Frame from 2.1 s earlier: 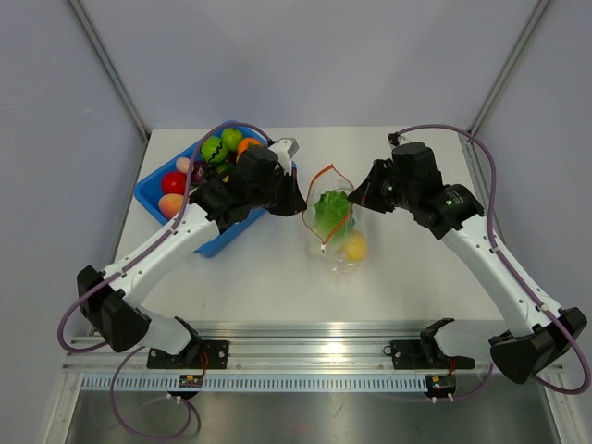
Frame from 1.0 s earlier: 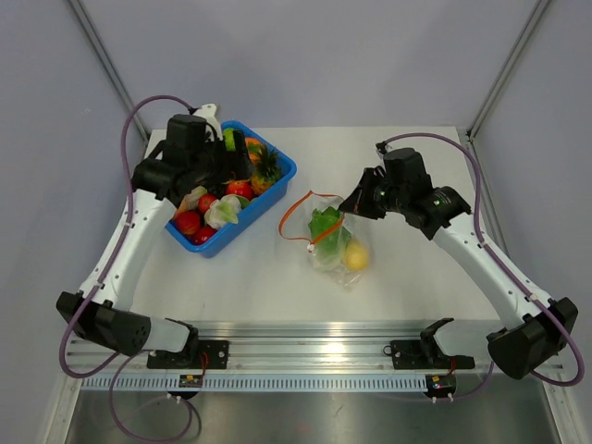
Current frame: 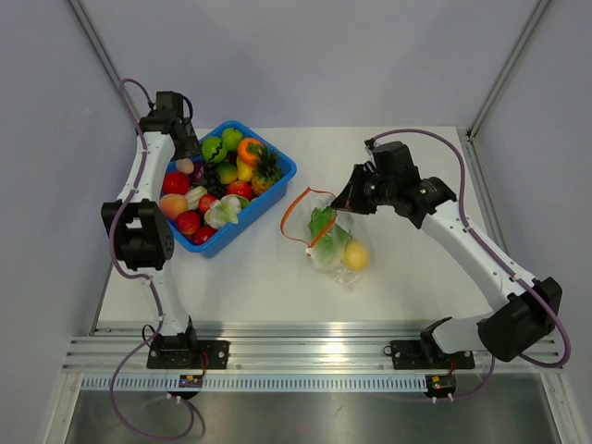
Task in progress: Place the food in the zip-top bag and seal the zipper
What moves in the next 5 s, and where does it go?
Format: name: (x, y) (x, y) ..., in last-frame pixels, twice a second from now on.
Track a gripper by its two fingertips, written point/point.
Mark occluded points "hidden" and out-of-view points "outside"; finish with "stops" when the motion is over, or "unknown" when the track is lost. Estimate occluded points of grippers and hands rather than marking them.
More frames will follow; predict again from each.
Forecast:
clear zip-top bag with orange zipper: (329, 235) (329, 235) (329, 234) (329, 234) (328, 234) (326, 234) (325, 234) (326, 235) (318, 230) (314, 222) (326, 228)
green lettuce: (328, 238) (328, 238) (328, 238) (328, 238) (327, 238) (325, 237) (323, 236) (325, 236) (317, 231) (312, 225) (322, 229)
yellow lemon: (355, 255) (355, 255) (355, 255) (355, 255) (355, 255) (352, 254) (351, 252) (352, 253) (334, 252) (319, 246) (341, 249)
pale pink egg: (185, 166) (185, 166) (186, 168) (186, 169) (218, 173) (270, 202) (308, 230) (313, 245) (311, 251) (313, 257) (324, 261)
robot's left gripper: (167, 164)/(191, 157) (169, 168)/(192, 161) (177, 169)/(192, 164) (177, 170)/(193, 165) (210, 168)/(228, 166) (281, 193)/(297, 195) (292, 215)/(321, 221) (273, 212)/(298, 215) (284, 230)/(284, 230) (303, 213)/(304, 213) (305, 228)/(306, 228)
robot's right gripper: (333, 205)/(333, 205) (332, 205)/(332, 205) (332, 205)/(332, 205) (331, 204)/(331, 204) (331, 204)/(331, 204) (328, 204)/(328, 204) (330, 204)/(330, 204) (332, 205)/(332, 205) (336, 207)/(336, 207) (340, 208)/(340, 208) (347, 217)/(347, 217)

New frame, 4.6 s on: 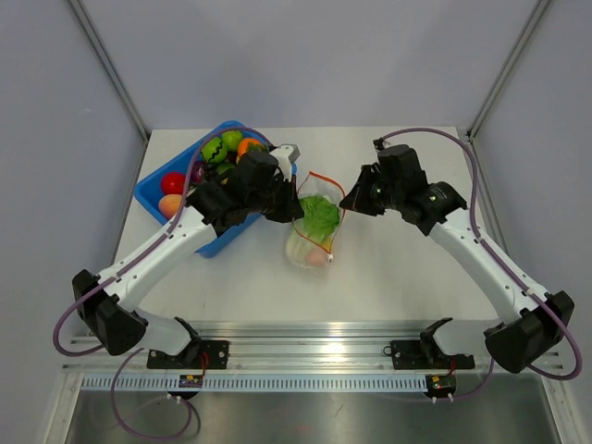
clear zip-top bag with orange zipper: (315, 221) (330, 230) (331, 232) (319, 229) (321, 211) (319, 225) (318, 232) (319, 231) (330, 214) (327, 225) (332, 216)
green lettuce: (314, 225) (325, 230) (323, 233) (315, 231) (315, 212) (314, 228) (311, 232) (313, 230) (325, 217) (321, 226) (328, 214)
yellow lemon: (321, 245) (349, 251) (348, 250) (329, 246) (332, 228) (332, 241) (327, 247) (330, 246) (351, 235) (339, 240) (345, 234)
pale pink egg: (315, 257) (327, 262) (325, 264) (317, 261) (318, 239) (314, 255) (312, 257) (315, 257) (328, 246) (319, 253) (324, 243)
robot's left gripper: (304, 214)/(304, 214) (305, 223)/(305, 223) (309, 225)/(310, 225) (313, 225)/(313, 225) (307, 201)/(307, 201) (306, 214)/(307, 214) (308, 216)/(308, 216) (308, 216)/(308, 216) (302, 203)/(302, 203) (314, 219)/(314, 220) (318, 228)/(318, 228)
robot's right gripper: (342, 204)/(342, 204) (347, 213)/(347, 213) (345, 216)/(345, 216) (348, 222)/(348, 222) (354, 203)/(354, 203) (352, 213)/(352, 213) (343, 226)/(367, 230) (352, 246)/(359, 248) (354, 214)/(354, 214) (355, 215)/(355, 215) (355, 239)/(355, 239)

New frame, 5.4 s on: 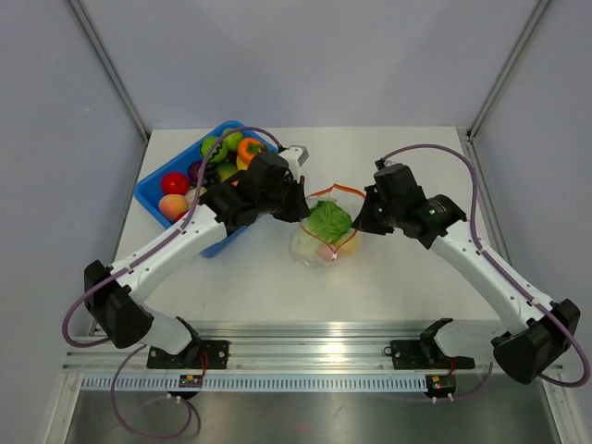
clear zip-top bag with orange zipper: (328, 226) (320, 229) (317, 231) (317, 231) (330, 229) (330, 234) (327, 233) stops
green lettuce: (323, 227) (315, 229) (311, 230) (313, 230) (326, 230) stops
yellow lemon: (347, 243) (332, 243) (327, 244) (328, 245) (350, 249) (350, 254) stops
red pomegranate: (188, 222) (188, 222) (188, 222) (188, 222) (188, 222) hidden (188, 222) (188, 222) (190, 221) (192, 218) (212, 200)
robot's left gripper: (309, 213)/(310, 213) (309, 214)/(310, 214) (309, 214)/(309, 214) (308, 213)/(308, 213) (306, 214)/(311, 216) (260, 178)/(286, 179) (178, 190)/(205, 179) (177, 220)/(204, 212) (176, 224)/(206, 217) (182, 220)/(202, 215) (182, 194)/(203, 187)
robot's right gripper: (355, 225)/(355, 225) (353, 219)/(363, 221) (355, 218)/(370, 221) (362, 221)/(362, 221) (353, 214)/(353, 214) (348, 216)/(348, 216) (346, 216)/(346, 216) stops

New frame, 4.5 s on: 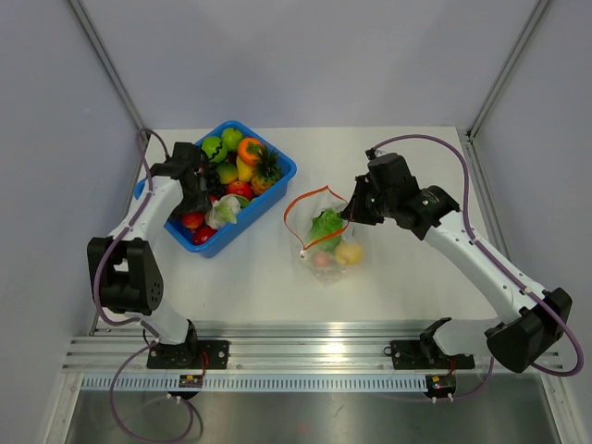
red pomegranate: (192, 217) (213, 199) (264, 197) (316, 220) (307, 253) stops
orange peach: hidden (172, 206) (172, 206) (172, 206) (172, 206) (173, 207) (174, 207) (173, 204) (194, 198) (265, 206) (312, 213)
robot's left gripper: (182, 217)/(202, 212) (186, 193)/(207, 186) (261, 195)/(281, 197) (303, 210)/(330, 215) (255, 169)/(283, 170) (162, 197)/(196, 190) (158, 201)/(190, 199) (162, 202)/(185, 202) (167, 184)/(193, 180) (261, 198)/(286, 202) (297, 203)/(327, 210)

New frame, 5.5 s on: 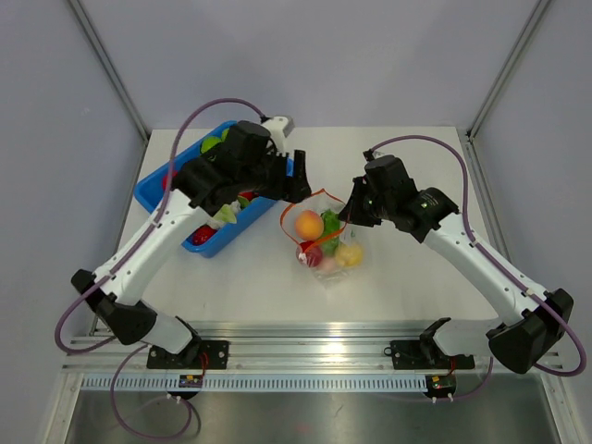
red tomato: (176, 183) (178, 184) (178, 184) (178, 184) (178, 184) (179, 184) (179, 184) (179, 184) (208, 178) (276, 198) (320, 222)
robot's left gripper: (282, 185)/(309, 190) (204, 173)/(234, 166) (176, 186)/(206, 177) (167, 194)/(194, 176) (170, 191)/(193, 170) (167, 191)/(190, 170) (166, 190)/(187, 171) (169, 194)/(187, 178) (169, 181)/(191, 166) (269, 201)/(291, 200) (314, 225)/(333, 227)

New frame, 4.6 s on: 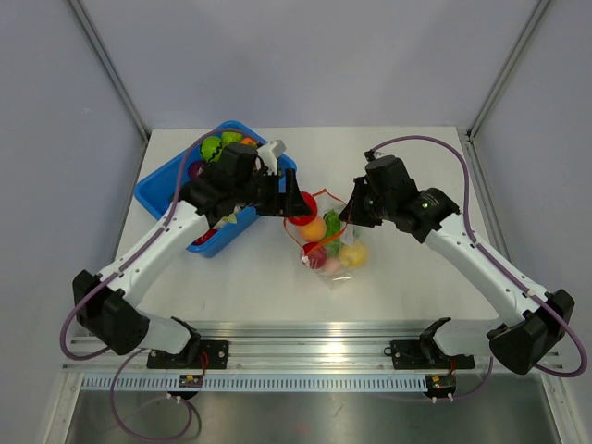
clear zip-top bag with orange zipper: (327, 236) (329, 238) (329, 239) (332, 239) (331, 236) (328, 236) (328, 237) (345, 240) stops
green lettuce: (331, 235) (333, 237) (334, 235) (336, 235) (335, 233) (325, 237) (316, 242) (329, 239) stops
yellow lemon: (352, 254) (356, 256) (358, 256) (358, 257) (356, 256) (350, 254) (346, 252) (367, 243) (359, 243) (355, 245) (354, 248)
pale pink egg: (331, 265) (333, 266) (333, 266) (334, 266) (334, 265) (331, 264) (332, 262) (351, 261) (346, 259) (345, 261) hidden
red pomegranate: (314, 255) (315, 256) (317, 257) (317, 257) (317, 256) (317, 256) (319, 256) (332, 260) stops
orange peach: (312, 228) (314, 228) (314, 229) (315, 228) (315, 227) (322, 223) (330, 218) (331, 216) (330, 214) (338, 217) (349, 223)
red tomato: (302, 208) (326, 226) (338, 244) (340, 244) (340, 244) (341, 244) (343, 242) (348, 237) (346, 235) (351, 241) (358, 251)
robot's left gripper: (289, 210)/(310, 211) (314, 225)/(338, 227) (312, 216)/(331, 221) (278, 221)/(302, 222) (300, 225)/(300, 225) (303, 226)/(303, 226) (326, 229)/(327, 229) (329, 233)/(329, 233) (329, 232)/(329, 232) (328, 230)/(328, 230) (329, 219)/(329, 219)
robot's right gripper: (342, 217)/(342, 217) (345, 217)/(345, 217) (345, 218)/(345, 218) (346, 219)/(346, 219) (344, 218)/(354, 219) (354, 223)/(354, 223) (337, 221)/(337, 221) (329, 218)/(329, 218) (329, 219)/(329, 219) (325, 214)/(343, 216) (363, 226)/(385, 227)

